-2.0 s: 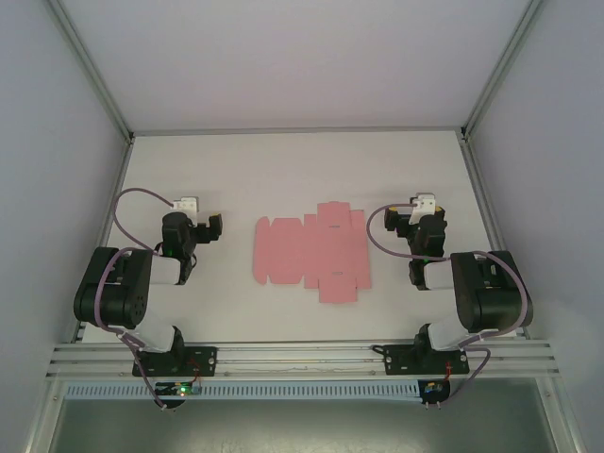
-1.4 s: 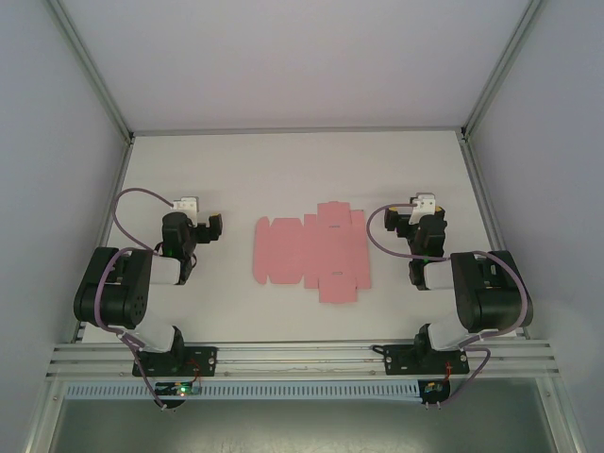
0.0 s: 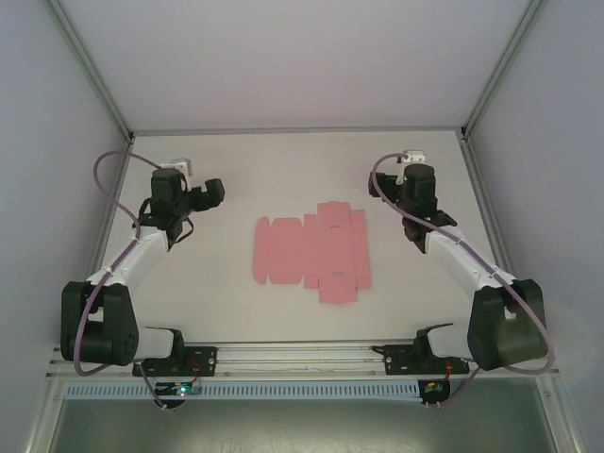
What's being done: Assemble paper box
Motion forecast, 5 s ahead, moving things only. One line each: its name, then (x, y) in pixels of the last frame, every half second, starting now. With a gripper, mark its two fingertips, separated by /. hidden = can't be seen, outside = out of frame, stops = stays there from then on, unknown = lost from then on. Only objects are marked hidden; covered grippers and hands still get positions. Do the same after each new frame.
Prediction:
pink paper box: (314, 251) (314, 251) (314, 246) (314, 233) (315, 219) (315, 205) (314, 189) (313, 182) (309, 204) (311, 250) (310, 267)
robot's left gripper: (187, 190)/(218, 184) (234, 231)/(261, 225) (249, 241)/(274, 233) (273, 234)/(285, 228) (281, 222)/(281, 222) (279, 187)/(280, 187) (271, 188)/(271, 188) (266, 190)/(266, 190) (193, 197)/(224, 189) (184, 207)/(218, 197) (210, 220)/(242, 213)
robot's right gripper: (377, 171)/(408, 173) (332, 223)/(353, 223) (333, 226)/(352, 228) (330, 221)/(348, 224) (339, 213)/(361, 215) (376, 186)/(388, 188) (362, 191)/(365, 188) (363, 187)/(363, 187) (353, 187)/(353, 187) (340, 230)/(340, 229) (318, 218)/(318, 217)

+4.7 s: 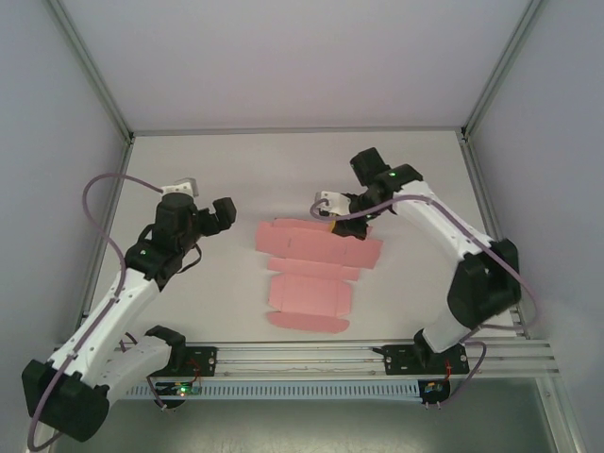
pink paper box: (314, 270) (308, 265) (302, 260) (297, 256) (293, 250) (289, 244) (290, 238) (293, 233) (291, 227) stops
robot's left gripper: (194, 212)/(227, 203) (214, 221)/(245, 214) (219, 215)/(248, 205) (234, 217)/(261, 210) (242, 215)/(271, 213) (243, 212)/(271, 208) (228, 203)/(257, 200) (211, 228)/(240, 218) (242, 227)/(266, 223) (253, 222)/(273, 220) (256, 226)/(274, 222)
robot's right gripper: (330, 229)/(330, 229) (314, 218)/(314, 218) (310, 215)/(310, 215) (307, 210)/(307, 210) (307, 214)/(307, 214) (309, 214)/(309, 214) (319, 203)/(320, 203) (323, 201)/(323, 201) (322, 200)/(322, 200) (319, 203)/(319, 203) (315, 207)/(316, 207)

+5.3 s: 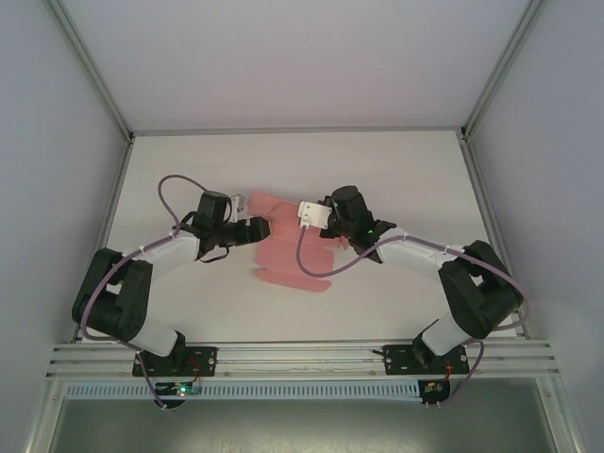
pink paper box: (296, 241) (303, 244) (305, 248) (307, 250) (310, 252) (311, 255) (311, 259) (308, 257) (305, 253) (302, 250) (300, 249)
robot's left gripper: (247, 234)/(269, 229) (218, 233)/(247, 227) (202, 225)/(230, 212) (231, 201)/(253, 195) (257, 218)/(269, 218) (266, 239)/(277, 242) (271, 241)/(282, 247) (275, 232)/(285, 236) (277, 225)/(282, 226) (274, 222)/(275, 222) (274, 225)/(277, 226)
robot's right gripper: (315, 207)/(315, 206) (314, 211)/(314, 211) (312, 214)/(312, 214) (312, 215)/(312, 215) (313, 215)/(313, 215) (315, 220)/(315, 220) (312, 226)/(312, 226) (315, 228)/(315, 228) (312, 228)/(312, 228) (308, 225)/(308, 225) (308, 225)/(308, 224)

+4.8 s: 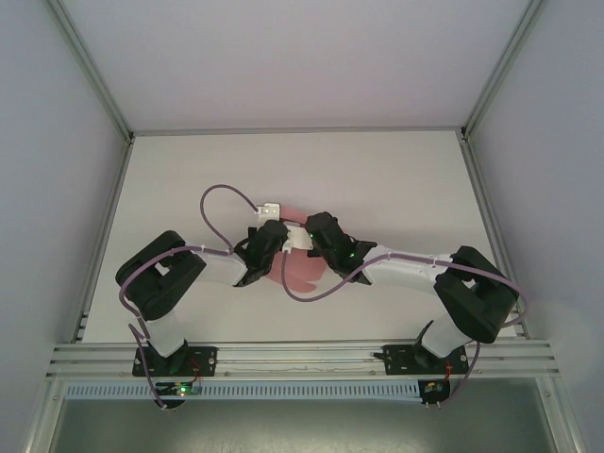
robot's right gripper: (308, 222)/(308, 222) (310, 225)/(310, 224) (310, 225)/(310, 225) (312, 224)/(312, 224) (311, 223)/(311, 223) (312, 220)/(312, 220) (313, 230)/(325, 196) (336, 208)/(366, 182) (334, 212)/(361, 191) (322, 228)/(342, 204) (313, 244)/(329, 217)

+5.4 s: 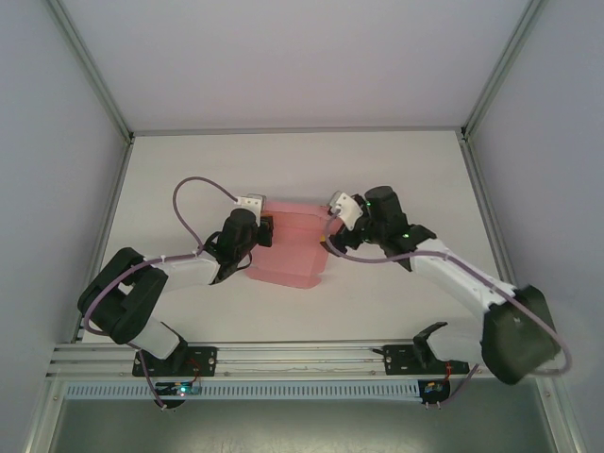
pink paper box: (292, 242) (292, 242) (292, 241) (293, 234) (295, 230) stops
robot's right gripper: (322, 234)/(341, 206) (323, 197)/(326, 194) (316, 214)/(316, 214) (305, 195)/(307, 194) (313, 201)/(325, 194) (329, 214)/(340, 208) (333, 221)/(339, 218) (314, 216)/(320, 213) (314, 214)/(323, 209) (346, 218)/(350, 216) (329, 217)/(339, 212)

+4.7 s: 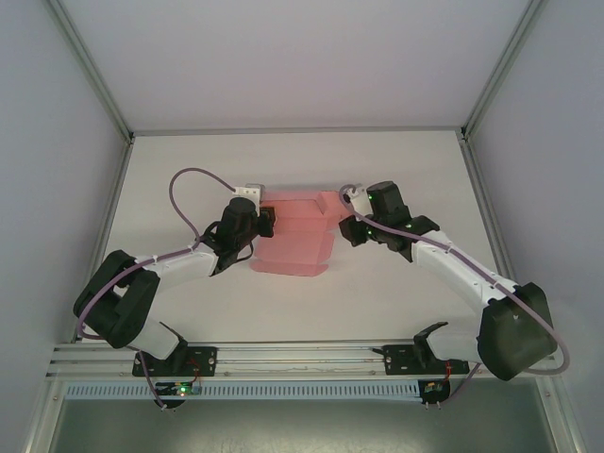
pink paper box: (297, 230) (297, 231) (295, 230) (296, 231) (294, 233) (292, 234) (291, 234) (295, 226) (306, 213) (304, 214) (292, 223)
robot's right gripper: (340, 223)/(344, 221) (324, 220)/(334, 214) (315, 220)/(327, 213) (352, 207)/(384, 193) (360, 208)/(385, 198) (329, 223)/(345, 210) (317, 223)/(331, 210) (319, 202)/(324, 199) (329, 183)/(329, 183) (324, 178)/(326, 177) (317, 194)/(339, 179)

